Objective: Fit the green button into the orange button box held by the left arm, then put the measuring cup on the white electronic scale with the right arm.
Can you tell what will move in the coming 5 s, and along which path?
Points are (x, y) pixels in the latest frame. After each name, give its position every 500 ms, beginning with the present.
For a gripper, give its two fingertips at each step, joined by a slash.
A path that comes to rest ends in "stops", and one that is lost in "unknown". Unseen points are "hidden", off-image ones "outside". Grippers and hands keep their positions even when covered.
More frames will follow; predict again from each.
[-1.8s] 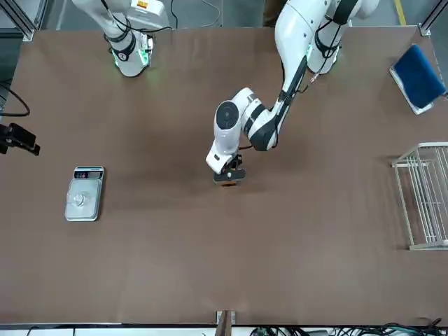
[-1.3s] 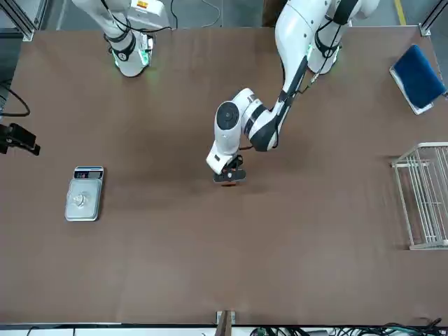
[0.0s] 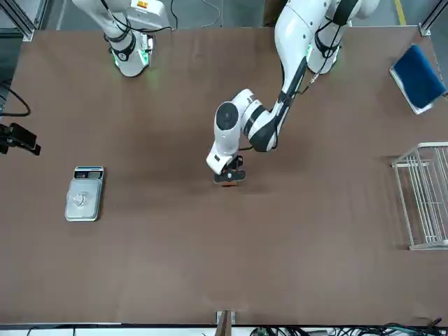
right gripper: (225, 173)/(230, 173) (225, 173)/(230, 173) (225, 174)/(230, 174) (225, 174)/(230, 174) (225, 174)/(230, 174) (225, 174)/(230, 174) (225, 173)/(230, 173) (225, 173)/(230, 173) (253, 177)/(258, 178) (295, 172)/(299, 176) (350, 138)/(351, 144)

